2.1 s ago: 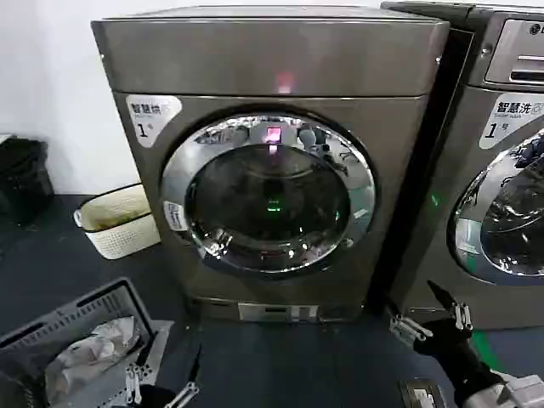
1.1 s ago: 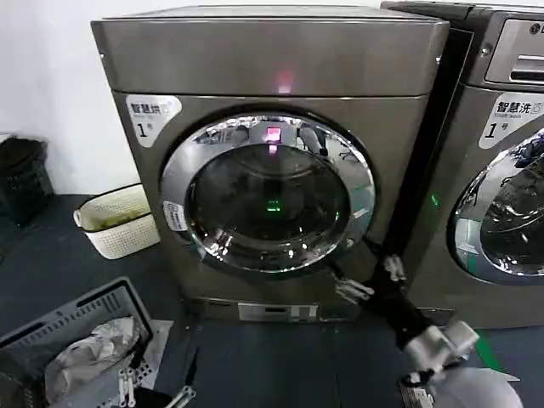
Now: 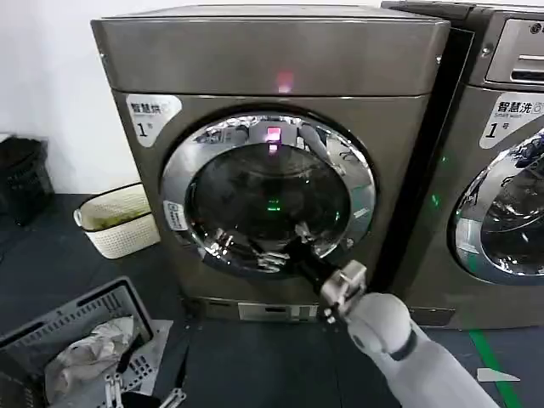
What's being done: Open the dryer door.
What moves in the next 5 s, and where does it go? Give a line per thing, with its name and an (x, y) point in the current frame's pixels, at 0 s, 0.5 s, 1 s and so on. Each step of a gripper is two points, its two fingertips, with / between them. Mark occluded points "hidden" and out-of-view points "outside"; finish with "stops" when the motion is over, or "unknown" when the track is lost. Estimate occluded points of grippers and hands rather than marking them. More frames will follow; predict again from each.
round chrome and glass dryer door: (268, 194) (268, 194) (268, 194) (268, 194) (268, 194) (268, 194) (267, 194) (266, 196) (264, 202) (262, 210) (261, 221)
left gripper: (139, 335)/(189, 344) (137, 332)/(186, 344) (135, 331)/(184, 343) (134, 331)/(183, 343) (133, 330)/(182, 343) (132, 330)/(182, 344) (129, 331)/(181, 345) (125, 330)/(177, 346) (108, 325)/(158, 345) (64, 303)/(115, 314) (48, 275)/(99, 286)
right gripper: (280, 216)/(248, 240) (256, 212)/(223, 238) (236, 209)/(203, 236) (221, 205)/(188, 233) (209, 203)/(175, 231) (198, 202)/(164, 232) (188, 204)/(156, 234) (183, 210)/(152, 242) (178, 221)/(149, 257) (177, 234)/(146, 276) (183, 250)/(158, 298)

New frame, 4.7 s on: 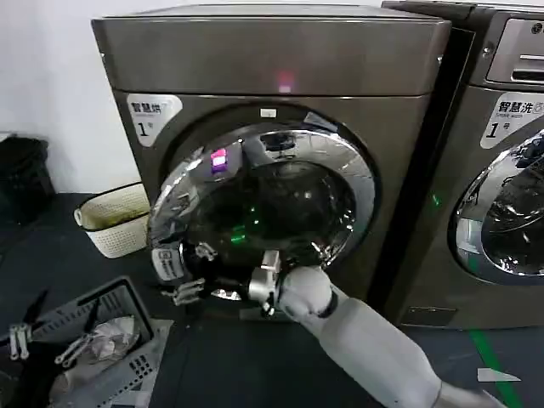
round chrome and glass dryer door: (262, 214) (261, 225) (264, 239) (269, 252) (278, 266) (303, 278) (356, 287) (445, 286) (470, 277) (482, 252) (484, 245)
left gripper: (46, 291)/(98, 299) (50, 265)/(100, 277) (89, 247)/(131, 267) (137, 234)/(170, 265) (195, 237)/(220, 277) (253, 247)/(272, 292) (310, 251)/(331, 300) (358, 248)/(385, 293) (408, 253)/(439, 302) (428, 248)/(457, 291) (426, 254)/(453, 295)
right gripper: (178, 241)/(145, 285) (187, 257)/(166, 307) (208, 273)/(197, 331) (253, 277)/(244, 334) (362, 263)/(338, 306) (452, 254)/(413, 288) outside outside outside outside outside

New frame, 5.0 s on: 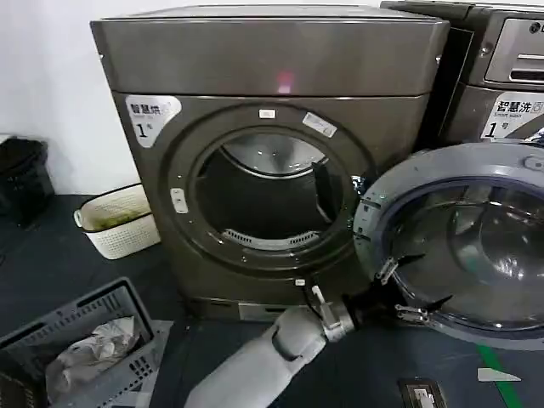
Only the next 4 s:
left gripper: (426, 254)/(453, 295) (328, 259)/(359, 286) (229, 267)/(261, 280) (135, 283)/(170, 289) (91, 301)/(122, 309) (74, 321)/(103, 320) (64, 339)/(96, 325) (55, 356)/(92, 329) (51, 368)/(92, 333)

